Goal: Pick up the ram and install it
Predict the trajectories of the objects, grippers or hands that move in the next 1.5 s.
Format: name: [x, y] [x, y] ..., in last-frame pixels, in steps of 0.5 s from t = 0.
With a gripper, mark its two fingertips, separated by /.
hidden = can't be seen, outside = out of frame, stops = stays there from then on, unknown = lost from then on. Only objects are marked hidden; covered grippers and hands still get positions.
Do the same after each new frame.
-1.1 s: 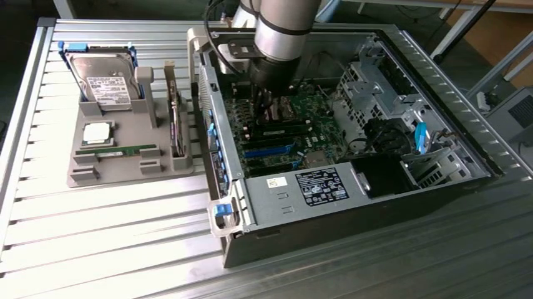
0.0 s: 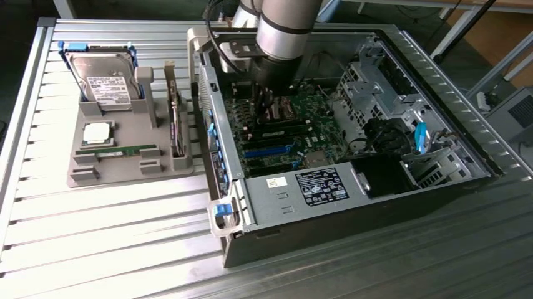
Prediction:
black robot gripper: [255, 122]/[259, 122] [265, 123]/[269, 123] [274, 119]/[279, 119] [283, 111]/[288, 112]

